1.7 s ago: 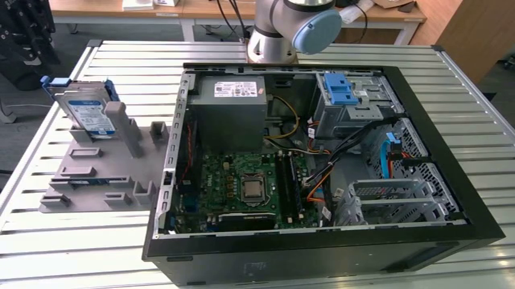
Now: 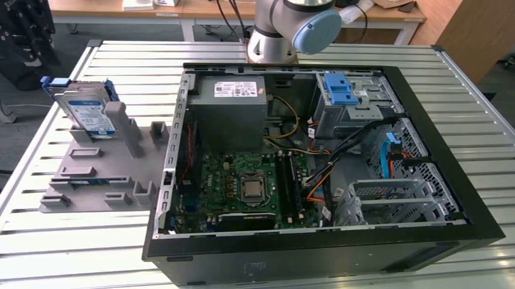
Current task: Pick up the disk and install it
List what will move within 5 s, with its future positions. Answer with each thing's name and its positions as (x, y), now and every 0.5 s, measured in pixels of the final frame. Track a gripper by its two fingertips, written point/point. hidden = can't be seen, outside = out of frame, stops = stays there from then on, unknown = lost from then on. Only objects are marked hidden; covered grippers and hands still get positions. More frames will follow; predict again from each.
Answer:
gripper: (53, 68)/(46, 78) (53, 70)/(46, 80) (55, 71)/(48, 81) (55, 71)/(48, 81) (55, 71)/(48, 81) (57, 69)/(47, 83) (57, 68)/(46, 83) (57, 69)/(46, 84) (58, 70)/(47, 85) (59, 71)/(48, 86) (59, 74)/(49, 89)

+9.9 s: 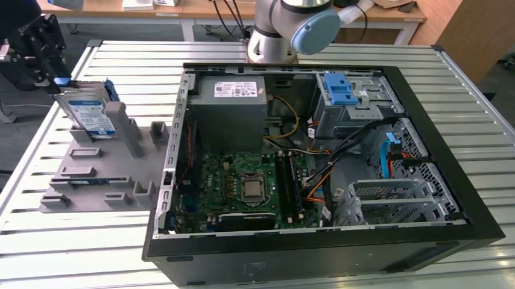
gripper: (64, 81)/(54, 96) (67, 83)/(57, 97) (68, 86)/(59, 100) (69, 89)/(60, 104) (70, 90)/(61, 105) (70, 92)/(61, 107) stops

